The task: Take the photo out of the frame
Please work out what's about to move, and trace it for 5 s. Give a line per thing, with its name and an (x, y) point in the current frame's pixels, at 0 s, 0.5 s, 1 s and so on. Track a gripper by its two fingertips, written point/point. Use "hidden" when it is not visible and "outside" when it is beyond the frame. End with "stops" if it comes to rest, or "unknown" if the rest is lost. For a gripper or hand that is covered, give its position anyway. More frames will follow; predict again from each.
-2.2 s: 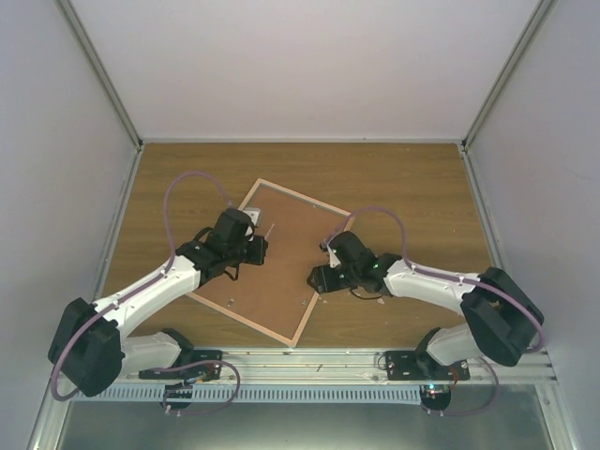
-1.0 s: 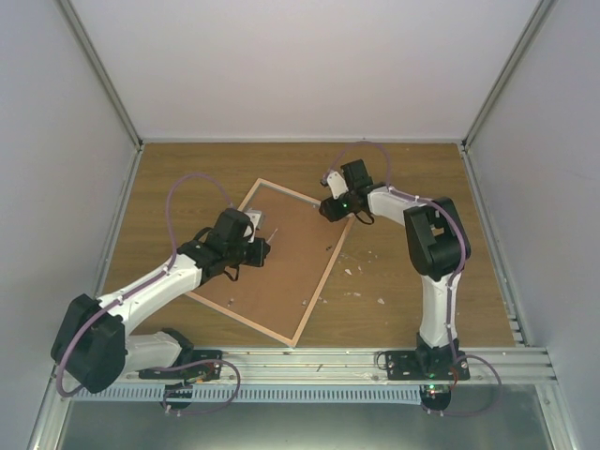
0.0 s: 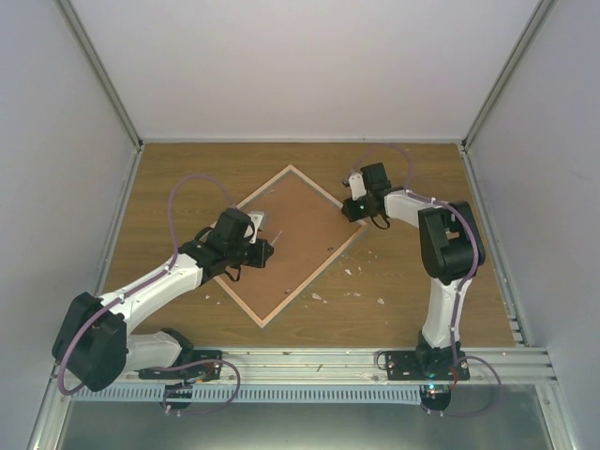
turquoise wooden picture frame: (279, 239) (283, 236) (281, 242) (274, 246) (269, 248) (267, 248) (267, 248) (267, 248) (266, 248) (266, 248) (277, 245)
brown backing board: (279, 239) (283, 236) (281, 242) (274, 246) (269, 248) (267, 248) (267, 248) (267, 248) (266, 248) (266, 248) (277, 245)
small clear-handled screwdriver: (270, 244) (276, 247) (304, 259) (319, 264) (327, 264) (327, 262) (326, 260) (326, 259) (326, 257) (317, 252) (279, 236)
robot's left gripper: (268, 249)/(272, 250) (275, 254)/(279, 255) (301, 265)/(304, 266) (320, 270)/(323, 272) (325, 270)/(329, 272) (325, 266)/(328, 267) (323, 265)/(326, 266) (323, 264)/(326, 265) (324, 261)/(327, 263) (313, 256)/(317, 257) (283, 242)/(287, 242)
robot's right gripper: (344, 211)/(350, 209) (358, 233)/(364, 233) (355, 253)/(361, 253) (345, 263)/(351, 263) (343, 262)/(348, 262) (342, 261)/(347, 261) (342, 261)/(347, 261) (342, 261)/(347, 261) (342, 261)/(347, 261) (342, 261)/(347, 261) (351, 259)/(356, 259)

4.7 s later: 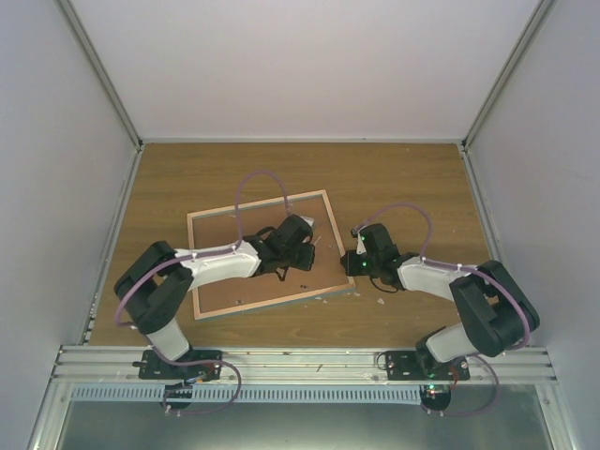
turquoise wooden picture frame: (266, 248) (287, 242) (301, 233) (308, 228) (308, 228) (308, 228) (309, 228) (310, 229) (310, 232) stops
brown backing board: (266, 248) (287, 242) (301, 233) (308, 228) (308, 228) (308, 228) (309, 228) (310, 229) (310, 232) stops
small clear-handled screwdriver: (310, 249) (253, 224) (220, 228) (203, 239) (205, 241) hidden hidden hidden hidden hidden hidden
robot's left gripper: (308, 253)/(312, 254) (251, 231)/(255, 231) (201, 229)/(204, 228) (199, 239)/(203, 238) (195, 242)/(206, 236) (215, 243)/(235, 237) (231, 253)/(247, 251) (238, 251)/(242, 251) (234, 252)/(239, 251) stops
robot's right gripper: (343, 260)/(348, 260) (363, 256)/(368, 257) (380, 250)/(385, 251) (375, 251)/(385, 253) (374, 249)/(386, 252) (358, 251)/(379, 252) (336, 258)/(363, 252) (321, 266)/(349, 252) (295, 288)/(319, 260) (291, 307)/(307, 278) (297, 292)/(308, 272)

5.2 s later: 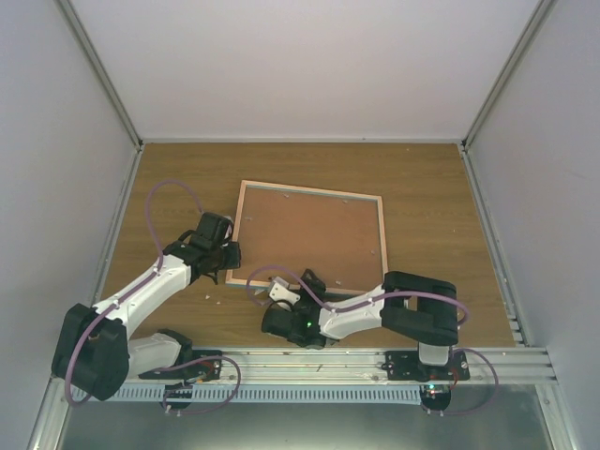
turquoise wooden picture frame: (308, 235) (310, 231) (310, 226) (304, 212) (294, 204) (283, 201) (283, 199) (304, 197) (322, 211) (322, 232) (326, 234)
brown backing board: (308, 235) (310, 231) (310, 226) (304, 210) hidden hidden hidden hidden hidden (322, 235) (324, 237)
seaside photo: hidden hidden hidden hidden hidden hidden (281, 201) (303, 199) (320, 212) (320, 233) (321, 235)
white mat border: hidden hidden hidden hidden hidden hidden (281, 200) (303, 198) (320, 212) (320, 233) (321, 235)
clear glazing sheet: hidden hidden hidden hidden hidden hidden (281, 200) (303, 198) (320, 212) (320, 233) (321, 235)
robot's left gripper: (231, 255)/(236, 255) (234, 248)/(239, 248) (223, 230)/(237, 228) (190, 217)/(216, 213) (195, 225)/(225, 222) (196, 224)/(226, 221) (197, 225)/(226, 222) (201, 224)/(230, 222) (214, 226)/(242, 223) (238, 238)/(262, 235) (250, 248)/(272, 245)
robot's right gripper: (299, 286)/(309, 269) (304, 275)/(306, 268) (302, 263)/(304, 257) (306, 237)/(310, 230) (302, 222)/(308, 214) (290, 211)/(298, 204) (290, 195)/(299, 191) (343, 182)/(349, 183) (366, 192)/(369, 194) (368, 217)/(370, 221) (369, 224)/(371, 227)

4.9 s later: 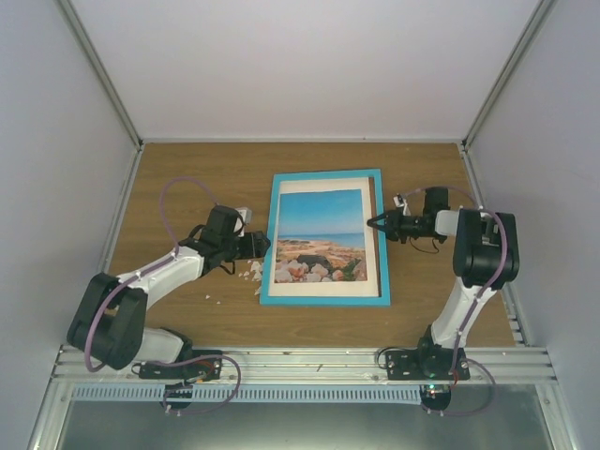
turquoise wooden picture frame: (325, 234) (331, 234) (330, 235) (330, 235) (328, 235) (316, 235) (292, 239) (290, 237) (291, 235) (301, 230) (326, 222)
brown backing board: (323, 237) (328, 237) (328, 237) (328, 237) (327, 237) (317, 237) (296, 241) stops
seaside photo: (321, 235) (324, 236) (324, 236) (324, 236) (324, 236) (316, 236) (293, 241) stops
white mat border: (321, 235) (324, 236) (324, 236) (324, 236) (324, 236) (316, 236) (293, 241) stops
clear glazing sheet: (321, 235) (324, 236) (324, 236) (324, 236) (324, 236) (316, 236) (293, 241) stops
robot's left gripper: (248, 246)/(270, 243) (260, 257)/(282, 256) (261, 256)/(284, 255) (256, 259)/(281, 259) (266, 259)/(286, 260) (259, 259)/(272, 260) (234, 263)/(246, 263) (233, 261)/(242, 261) (234, 258)/(243, 257) (244, 254)/(252, 253) (264, 249)/(277, 248)
robot's right gripper: (369, 224)/(371, 227) (372, 225)/(377, 229) (381, 222)/(395, 227) (374, 239)/(392, 241) (375, 244)/(388, 244) (365, 243)/(373, 243) (341, 242)/(348, 241) (341, 242)/(348, 242) (344, 239)/(351, 239) (355, 232)/(362, 231) (381, 221)/(389, 220)

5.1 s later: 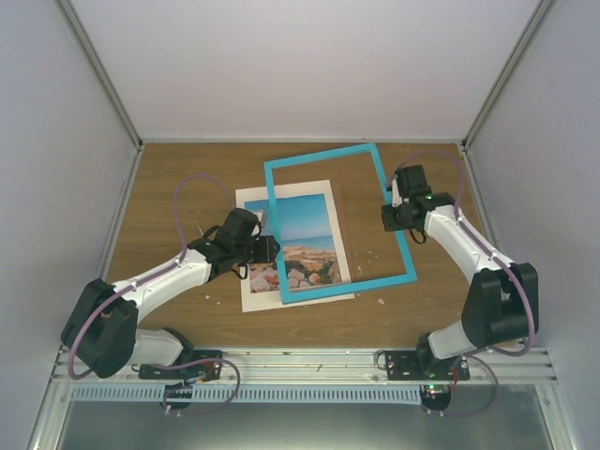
turquoise wooden picture frame: (333, 220) (374, 206) (401, 204) (418, 210) stops
robot's left gripper: (264, 248)/(279, 247) (255, 243)/(276, 243) (244, 245)/(268, 246) (243, 249)/(268, 250) (241, 251)/(267, 251) (235, 257)/(262, 255) (234, 261)/(262, 256) (231, 279)/(260, 274) (236, 281)/(264, 276) stops
robot's right gripper: (389, 219)/(396, 218) (429, 211)/(437, 211) (456, 200)/(464, 199) (471, 215)/(478, 214) (462, 219)/(475, 219) (449, 205)/(472, 210) (368, 218)/(391, 220) (327, 247)/(347, 245) (326, 255)/(348, 253) stops

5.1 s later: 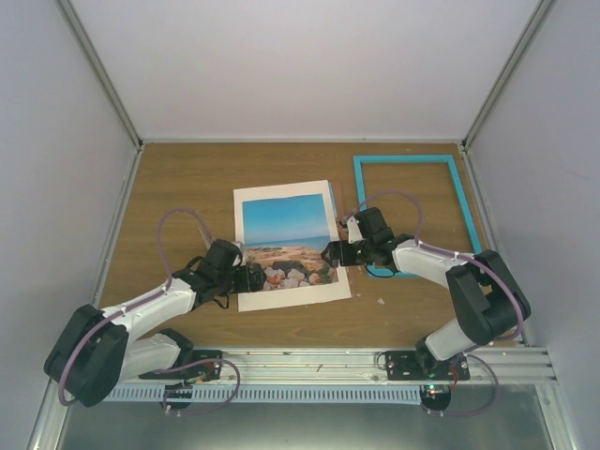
white mat border: (288, 243) (283, 242) (281, 243) (281, 242) (275, 243) (268, 244) (262, 243) (257, 243) stops
clear glazing sheet: (288, 243) (280, 242) (276, 243) (275, 243) (269, 244) (262, 244) (257, 244) (252, 244) stops
robot's left gripper: (237, 281)/(266, 277) (229, 281)/(259, 276) (221, 280)/(253, 274) (224, 280)/(255, 274) (224, 282)/(256, 276) (220, 276)/(253, 269) (228, 275)/(260, 270) (233, 275)/(264, 271) (239, 279)/(270, 277) (244, 282)/(275, 281) (247, 282)/(278, 281)
robot's right gripper: (322, 256)/(343, 254) (315, 254)/(335, 253) (307, 256)/(328, 254) (315, 256)/(338, 253) (308, 259)/(330, 256) (301, 260)/(323, 256) (298, 260)/(320, 256) (286, 260)/(308, 255) (310, 264)/(338, 259) (320, 273)/(349, 269) (320, 274)/(350, 270)

